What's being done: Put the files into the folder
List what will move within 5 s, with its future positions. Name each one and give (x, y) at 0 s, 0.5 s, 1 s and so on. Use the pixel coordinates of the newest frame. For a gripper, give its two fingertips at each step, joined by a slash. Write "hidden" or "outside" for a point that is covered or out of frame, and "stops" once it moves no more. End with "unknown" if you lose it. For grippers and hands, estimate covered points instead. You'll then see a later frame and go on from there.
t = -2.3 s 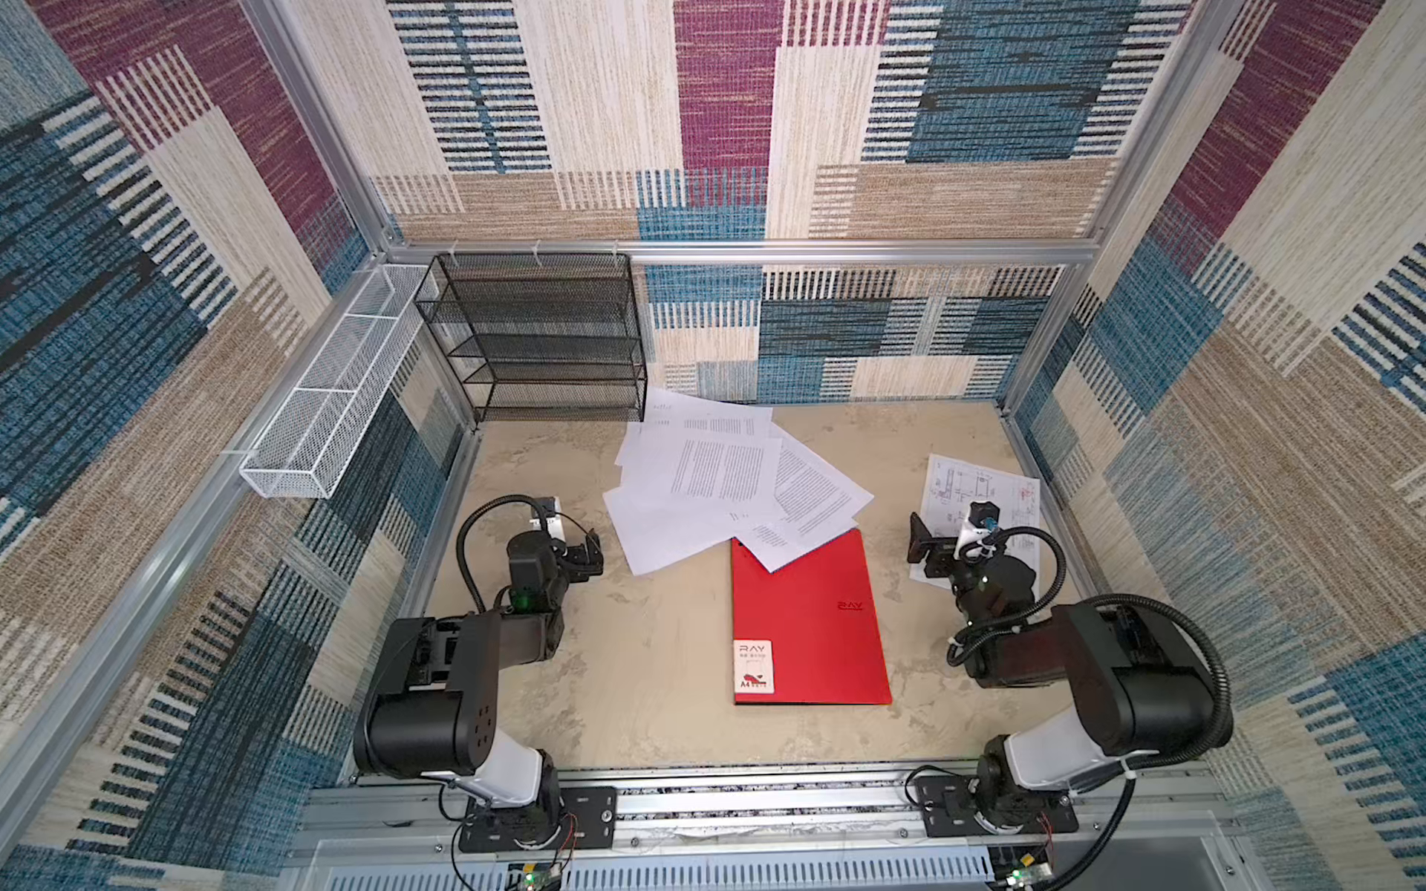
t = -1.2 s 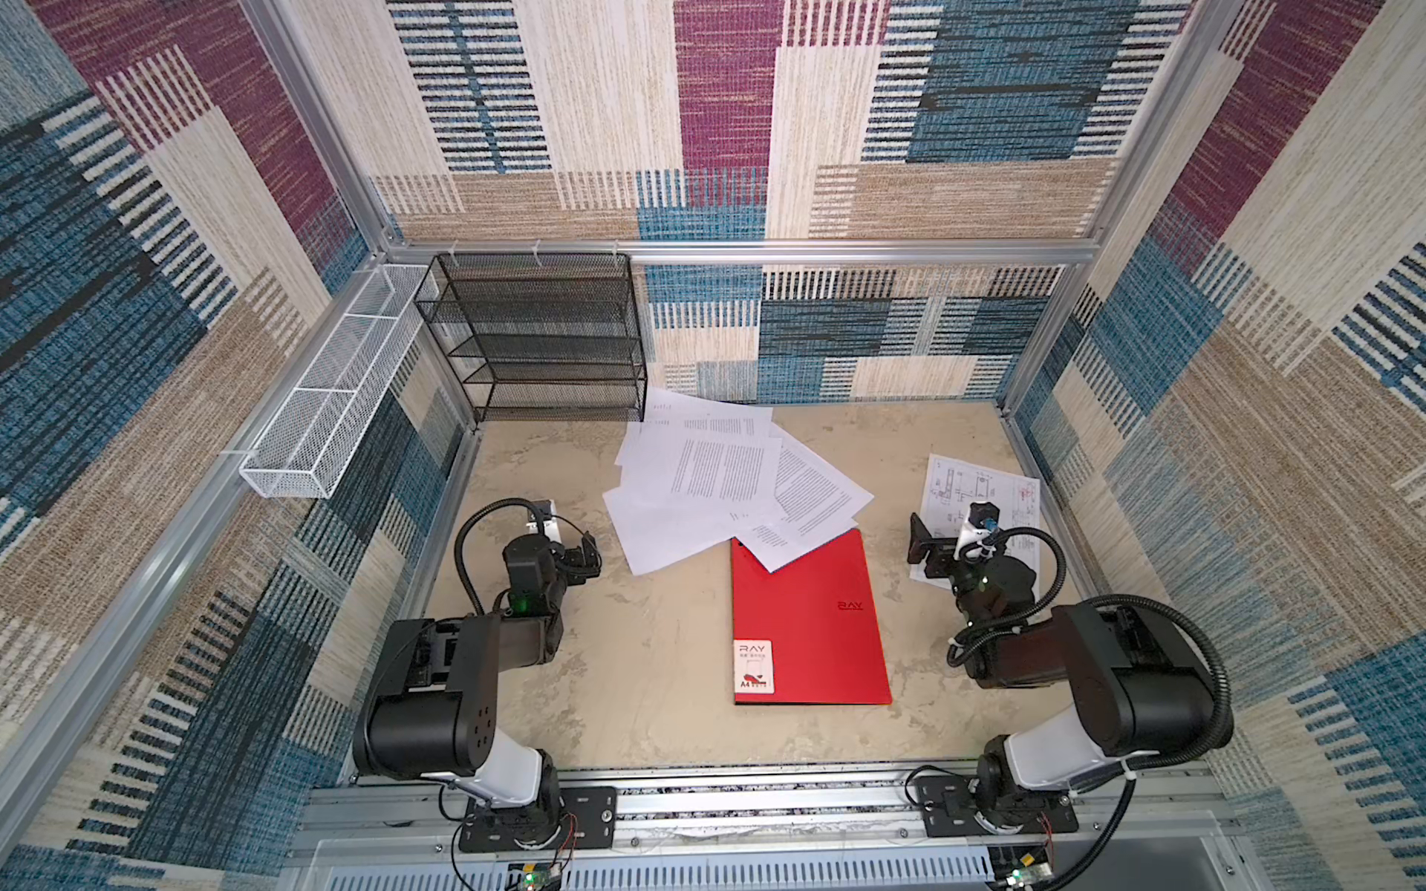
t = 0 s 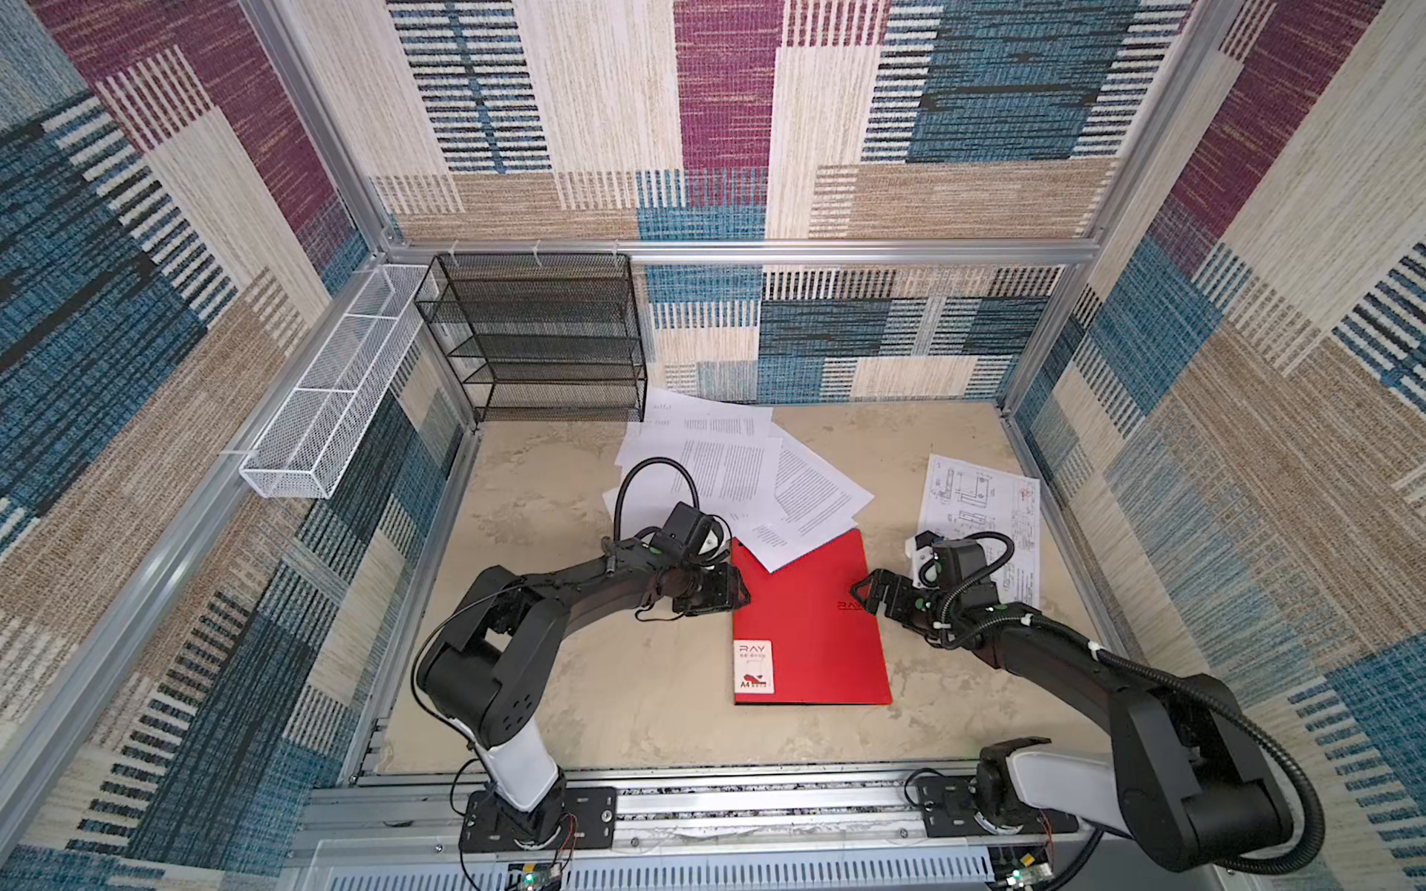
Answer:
red folder with black interior: (807, 613) (811, 610) (817, 603) (825, 598) (834, 604) (845, 611) (848, 604) (849, 591) (840, 595) stops
robot's left gripper: (724, 603)/(750, 599) (740, 602)/(756, 599) (746, 599)/(760, 594) (756, 597)/(770, 592) (759, 601)/(771, 595) (768, 602)/(780, 596) (774, 604)/(784, 599) (774, 603)/(784, 596) (769, 595)/(779, 588) (765, 596)/(778, 586) (754, 569)/(773, 558)
robot's right gripper: (851, 591)/(892, 610) (834, 574)/(873, 590) (840, 550)/(879, 569) (846, 528)/(885, 548) (854, 560)/(899, 584) (867, 566)/(913, 596) (872, 536)/(914, 570) (847, 505)/(881, 526) (832, 542)/(859, 561) (849, 550)/(865, 559) (878, 557)/(880, 558)

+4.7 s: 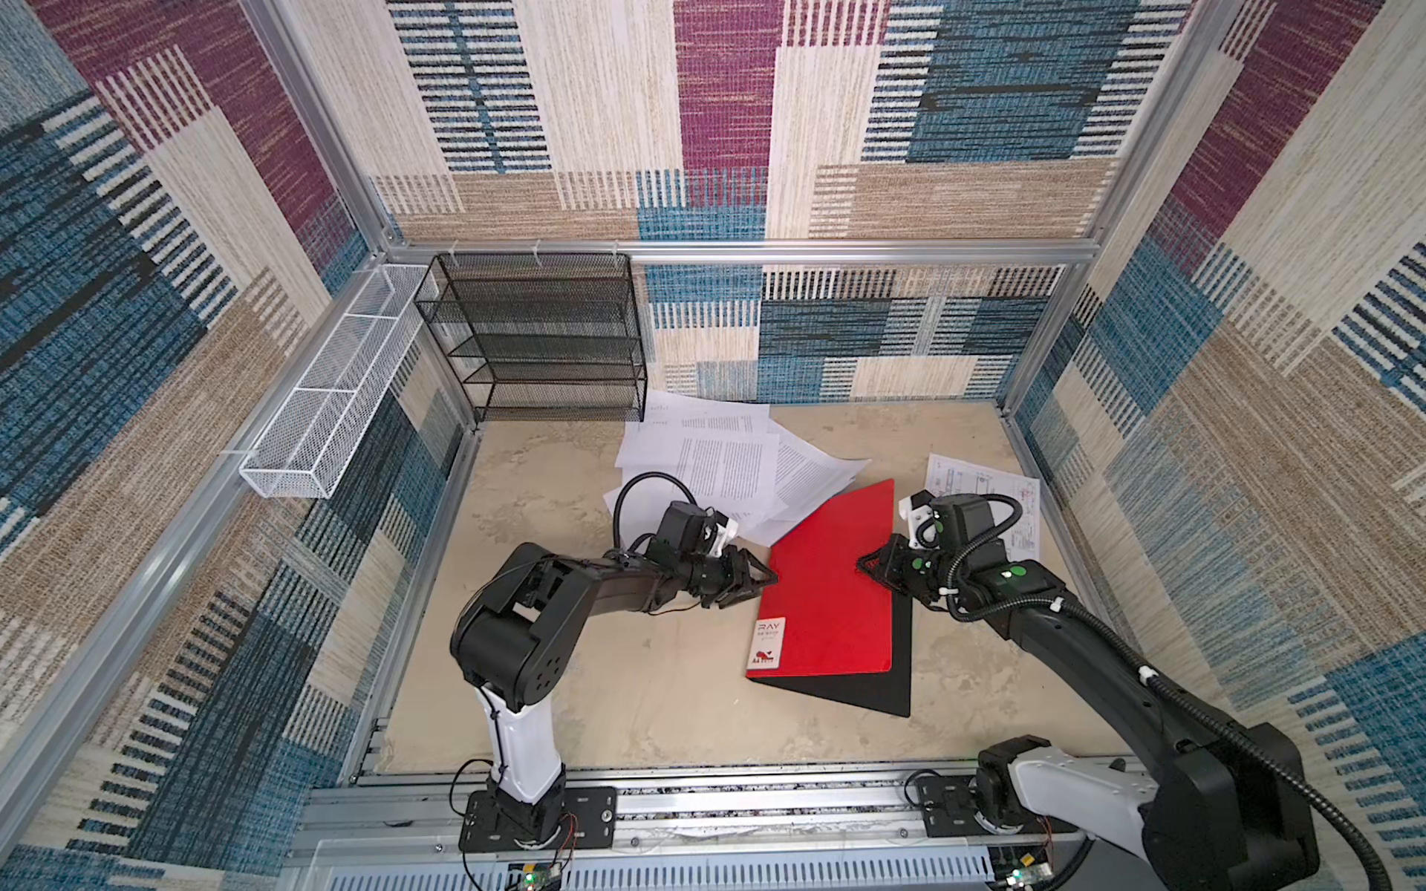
red folder with black interior: (833, 601) (839, 594) (840, 593) (837, 590) (835, 583) (846, 572) (847, 563) (813, 563) (780, 569) stops
printed text sheet: (697, 466) (697, 466) (697, 464) (689, 462) (671, 464) (656, 474) stops
printed text sheet: (784, 477) (784, 487) (782, 490) (760, 496) (718, 511) (688, 531) (682, 541) stops
printed text sheet: (677, 515) (679, 517) (680, 517) (661, 505) (618, 488) (581, 494) stops
printed text sheet: (704, 446) (704, 446) (704, 446) (699, 448) (679, 482) (650, 543) (639, 557) stops
robot's left gripper: (762, 590)/(778, 578) (753, 530)/(778, 520) (783, 503)/(807, 494) (753, 518)/(776, 509) (670, 544)/(688, 527) (636, 556)/(654, 537) (715, 579)/(743, 565) (619, 509)/(650, 483) (639, 524)/(676, 507) (723, 594)/(759, 591) (758, 637)/(793, 638)
robot's right gripper: (859, 563)/(860, 564) (870, 558)/(872, 559) (868, 554)/(870, 555) (863, 553)/(864, 554) (856, 546)/(858, 547) (869, 537)/(871, 538) (839, 512)/(858, 518) (739, 479)/(763, 489) (794, 500)/(835, 517) (853, 571)/(898, 595) (849, 532)/(890, 555)

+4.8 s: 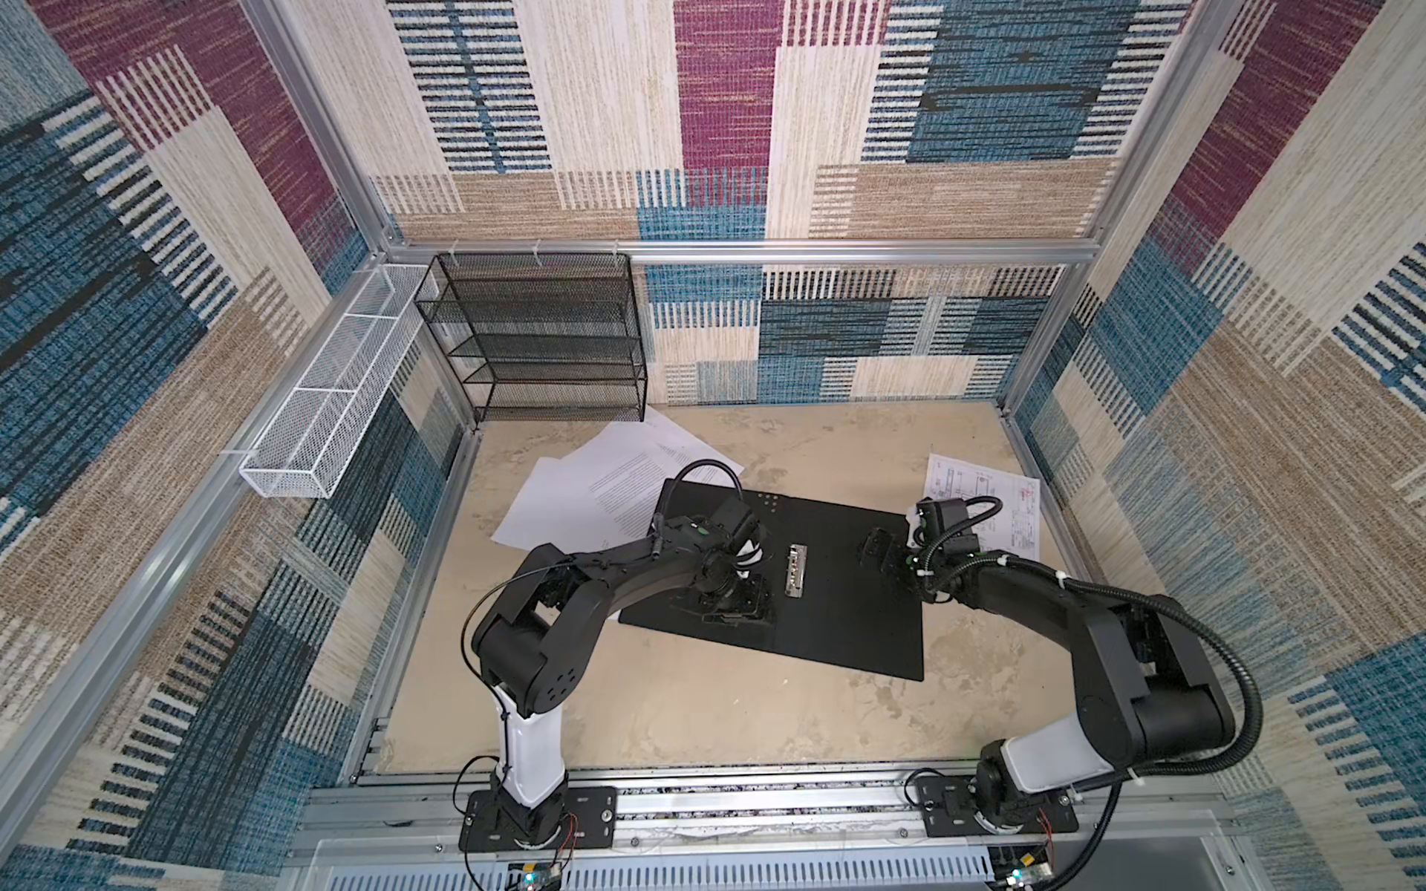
robot's left gripper: (739, 626)/(775, 626) (768, 628)/(802, 626) (769, 538)/(789, 531) (777, 549)/(787, 544) (779, 552)/(785, 549) (779, 552)/(784, 549) (780, 550)/(786, 547) (773, 517)/(783, 507) (751, 561)/(760, 553) (746, 595)/(753, 588) (746, 590)/(754, 583)
robot's right gripper: (854, 553)/(897, 577) (848, 520)/(888, 543) (806, 554)/(821, 557) (781, 582)/(793, 584) (785, 584)/(788, 585) (787, 586)/(788, 586) (794, 564)/(795, 565) (792, 540)/(802, 543) (790, 582)/(791, 582) (783, 542)/(785, 542) (828, 460)/(840, 464)

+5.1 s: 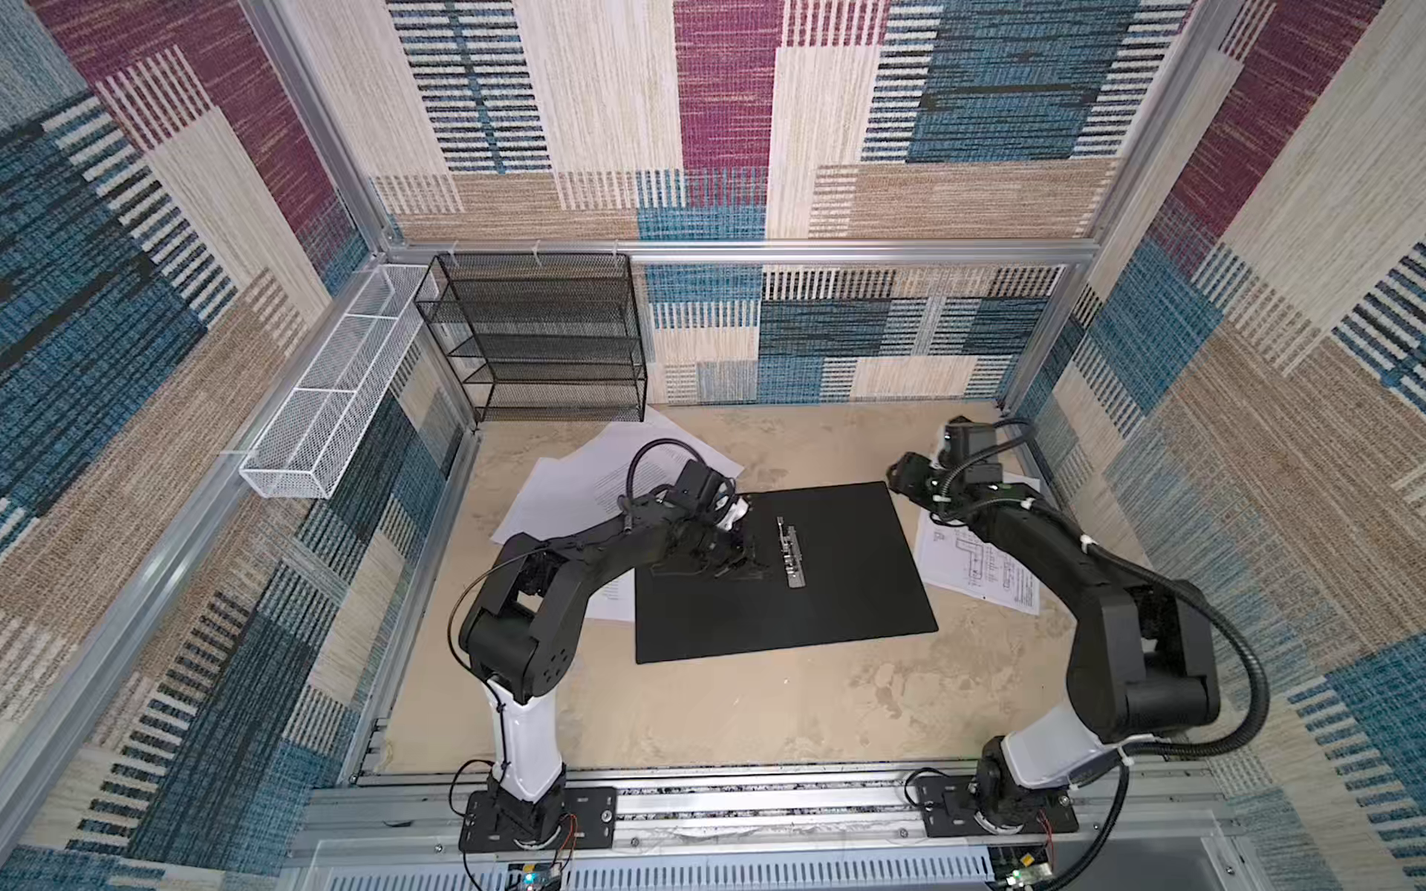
red folder with black interior: (775, 566) (775, 566) (775, 566) (751, 566) (735, 566) stops
technical drawing sheet: (976, 526) (976, 529) (963, 511) (937, 499) (924, 499) (922, 497) (920, 493) (901, 488) stops
robot's left gripper: (765, 573)/(777, 566) (910, 539)/(936, 538) (881, 556)/(907, 551) (827, 554)/(850, 546) (858, 521)/(885, 516) (885, 503)/(913, 497) (874, 518)/(903, 515) (861, 525)/(891, 523) stops
robot's right gripper: (890, 471)/(918, 487) (1004, 521)/(1042, 566) (974, 513)/(1010, 551) (942, 505)/(980, 535) (933, 498)/(970, 530) (953, 488)/(986, 524) (945, 488)/(977, 523) (921, 484)/(941, 519) (919, 499)/(928, 541) (937, 472)/(950, 509) (937, 463)/(945, 484)

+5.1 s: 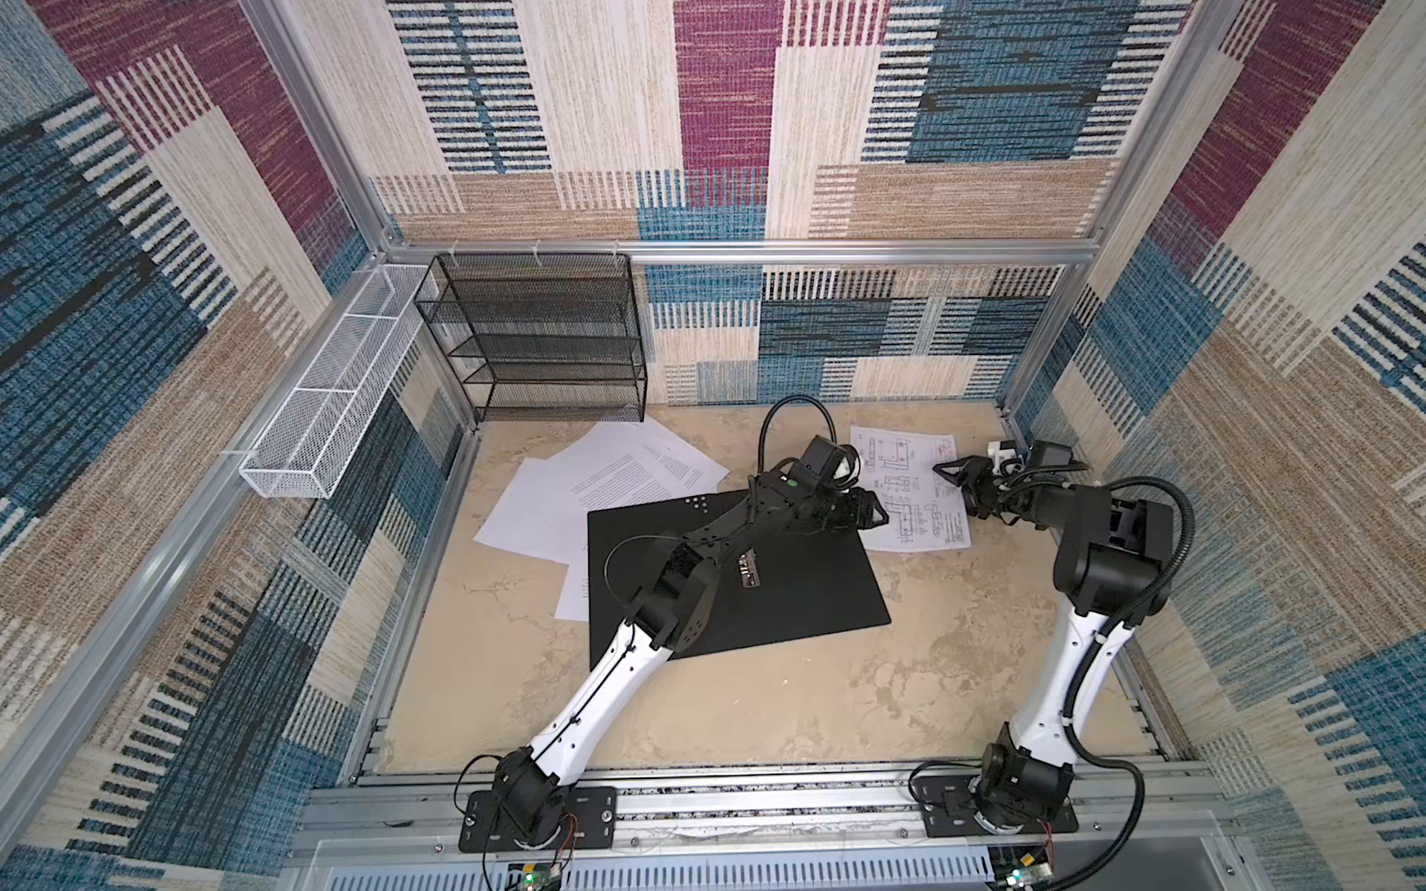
technical drawing sheet: (909, 488) (916, 468) (889, 430) (816, 503) (810, 523) (804, 542) (800, 557) stops
robot's left gripper: (856, 526)/(883, 523) (866, 516)/(898, 511) (740, 490)/(785, 474) (663, 577)/(708, 554) (663, 578)/(707, 553) (664, 578)/(707, 552) (666, 578)/(708, 552) (667, 577)/(709, 552) (668, 577)/(710, 551) stops
robot's right gripper: (937, 467)/(943, 484) (947, 454)/(948, 455) (874, 410)/(875, 411) (841, 478)/(841, 479) (837, 546)/(838, 546) (843, 539)/(844, 539) (826, 540)/(827, 540) (829, 542)/(830, 542) (825, 538)/(835, 542) (821, 533)/(842, 544) (824, 527)/(855, 544)

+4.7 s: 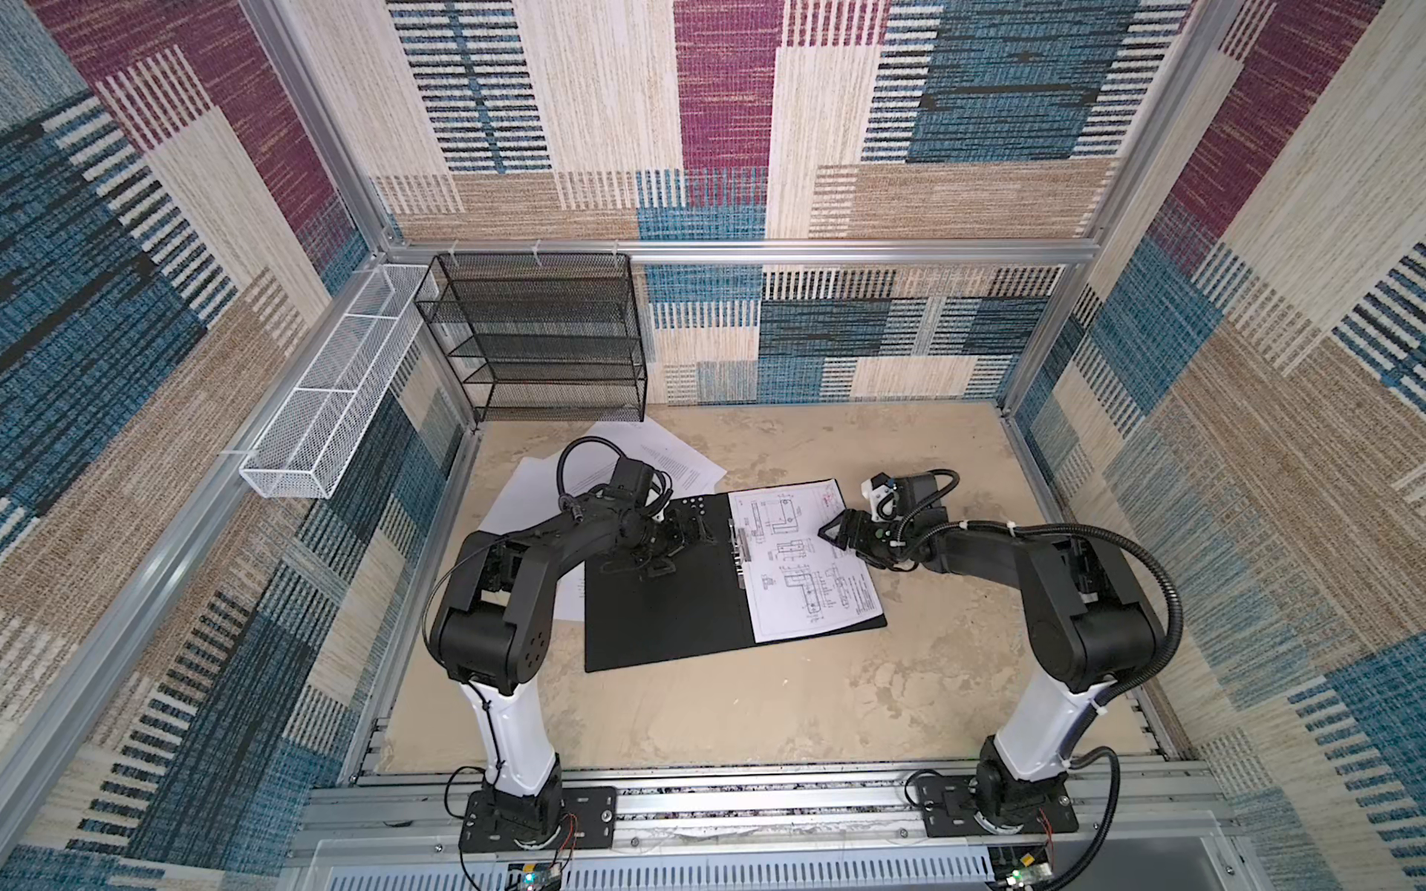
red folder with black interior: (726, 570) (726, 570) (754, 569) (798, 576) (812, 584) (813, 591) (813, 593) (813, 593) (813, 593) (820, 587) (831, 579)
technical drawing sheet: (802, 557) (802, 557) (831, 561) (876, 576) (892, 588) (895, 595) (896, 597) (896, 597) (896, 597) (902, 603) (911, 613)
printed text sheet: (637, 481) (637, 481) (640, 480) (642, 479) (642, 479) (642, 479) (633, 490) (621, 511) (613, 530) stops
printed text sheet: (664, 541) (664, 541) (670, 541) (674, 541) (675, 541) (675, 541) (675, 551) (674, 568) (673, 581) stops
printed text sheet: (557, 508) (557, 508) (563, 511) (566, 512) (566, 512) (566, 512) (563, 538) (555, 577) (546, 608) stops
printed text sheet: (619, 557) (619, 557) (628, 558) (633, 559) (633, 559) (633, 559) (639, 574) (648, 595) (655, 608) stops
robot's left gripper: (674, 573)/(715, 547) (690, 570)/(731, 547) (742, 566)/(782, 549) (789, 573)/(832, 558) (775, 562)/(821, 544) (643, 511)/(683, 482) (614, 545)/(654, 515) (616, 589)/(656, 556) (587, 589)/(629, 550) (577, 589)/(617, 549) (559, 586)/(591, 539)
robot's right gripper: (822, 532)/(847, 546) (827, 524)/(858, 541) (872, 512)/(913, 538) (880, 497)/(924, 521) (873, 468)/(917, 489) (769, 485)/(811, 493) (732, 527)/(773, 531) (701, 506)/(740, 506) (711, 588)/(753, 585) (736, 583)/(777, 582) (756, 541)/(798, 541)

